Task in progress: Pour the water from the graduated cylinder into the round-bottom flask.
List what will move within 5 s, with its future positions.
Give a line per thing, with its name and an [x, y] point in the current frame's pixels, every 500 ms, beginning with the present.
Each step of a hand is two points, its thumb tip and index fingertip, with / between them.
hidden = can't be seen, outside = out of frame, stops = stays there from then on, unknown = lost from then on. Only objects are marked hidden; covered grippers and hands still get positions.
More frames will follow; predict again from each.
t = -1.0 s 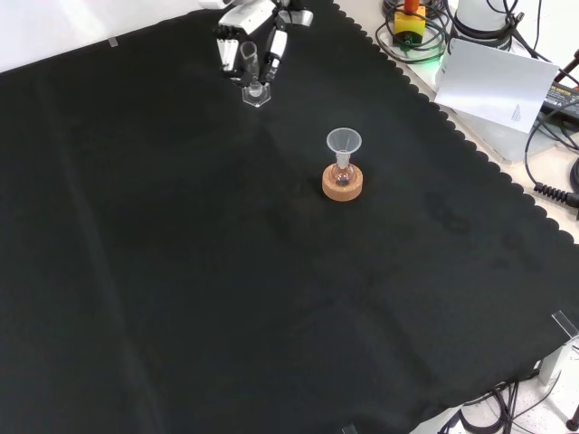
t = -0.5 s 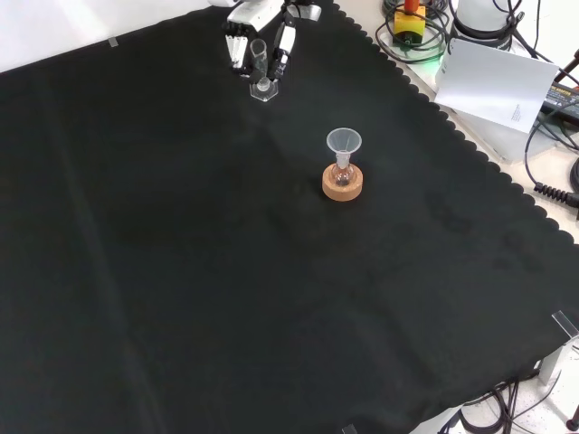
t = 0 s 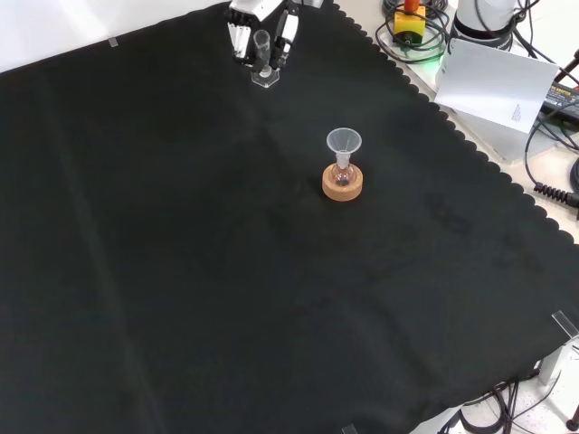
clear graduated cylinder: [263, 59] [295, 80] [318, 93] [309, 77] [317, 76] [322, 81] [327, 86] [329, 91] [330, 95] [331, 98] [334, 100]
five-fingered robot hand: [276, 64]/[254, 67] [306, 88]/[285, 94] [329, 103]/[309, 112] [326, 84]/[305, 96] [334, 79]/[314, 95] [338, 83]/[318, 101] [343, 88]/[323, 106] [344, 91]/[324, 111] [344, 94]/[324, 115] stops

